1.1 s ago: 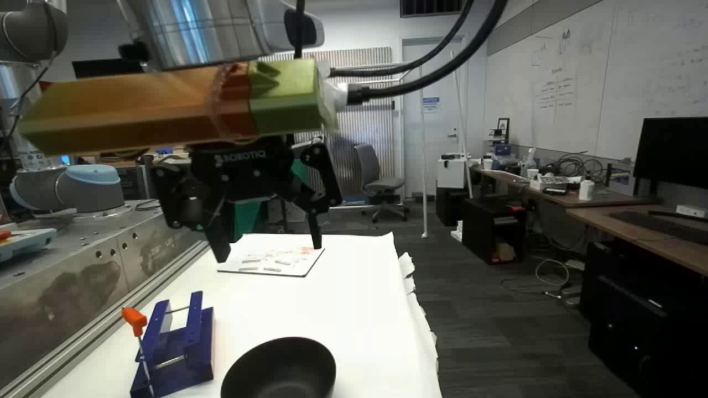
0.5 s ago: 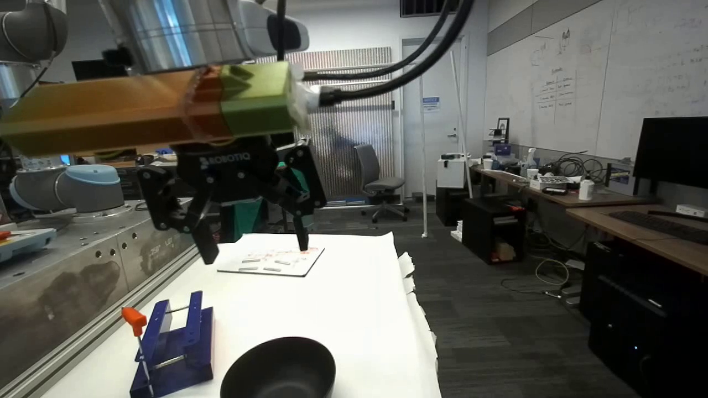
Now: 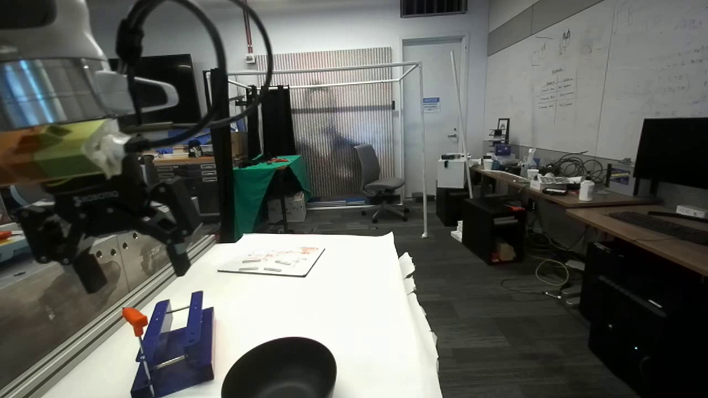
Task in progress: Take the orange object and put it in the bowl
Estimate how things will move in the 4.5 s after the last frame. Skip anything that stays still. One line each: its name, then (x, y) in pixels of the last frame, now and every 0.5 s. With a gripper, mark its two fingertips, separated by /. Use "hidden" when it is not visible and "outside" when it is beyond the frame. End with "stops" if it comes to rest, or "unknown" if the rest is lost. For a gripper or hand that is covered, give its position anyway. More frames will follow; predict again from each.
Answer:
orange-handled hex key: (138, 343) (138, 343) (138, 343) (138, 343) (142, 336) (160, 299) (183, 252) (242, 315) (248, 358) (241, 359)
gripper: (184, 272)/(104, 288) (145, 287)/(74, 309) (163, 285)/(100, 316) (165, 313)/(121, 337) (154, 326)/(140, 333) (147, 284)/(133, 291) (173, 226)/(159, 234) (261, 311)/(249, 319) (253, 360)/(230, 371) (236, 284)/(180, 298)

